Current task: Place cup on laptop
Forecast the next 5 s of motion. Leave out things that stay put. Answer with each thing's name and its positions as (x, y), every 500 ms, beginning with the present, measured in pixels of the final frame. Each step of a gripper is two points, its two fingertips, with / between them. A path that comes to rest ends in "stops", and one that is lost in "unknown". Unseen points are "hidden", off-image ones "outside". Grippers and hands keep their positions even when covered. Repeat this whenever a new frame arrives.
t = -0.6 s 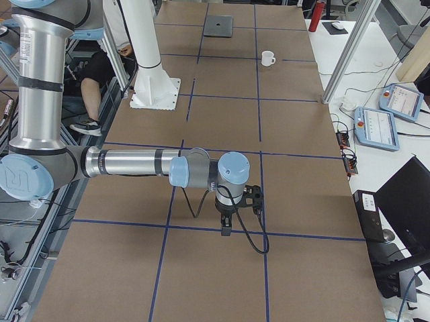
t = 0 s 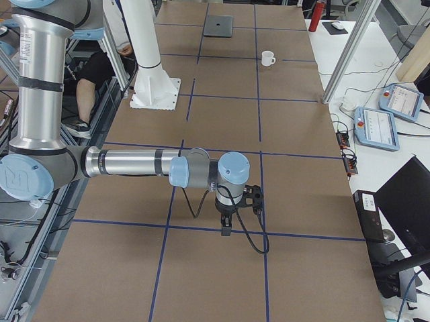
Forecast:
white mug: (268, 58) (268, 58) (268, 58) (268, 58) (268, 58) (267, 59) (266, 59) (265, 46) (265, 31) (253, 16) (232, 10)
right gripper: outside outside outside (269, 43)/(269, 40) (276, 55)/(276, 53) (274, 60)/(274, 58) (272, 65)/(272, 62) (272, 52)/(272, 50) (273, 36)/(273, 35) (260, 20)/(260, 19) (239, 16)/(239, 14)

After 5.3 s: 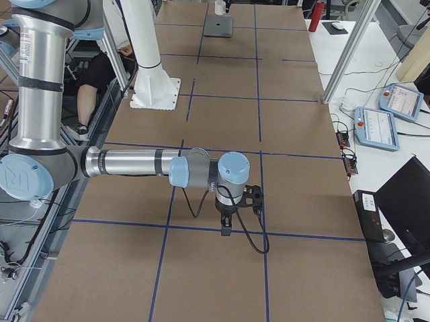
white mug: (220, 7) (220, 12) (219, 16) (219, 18) stops

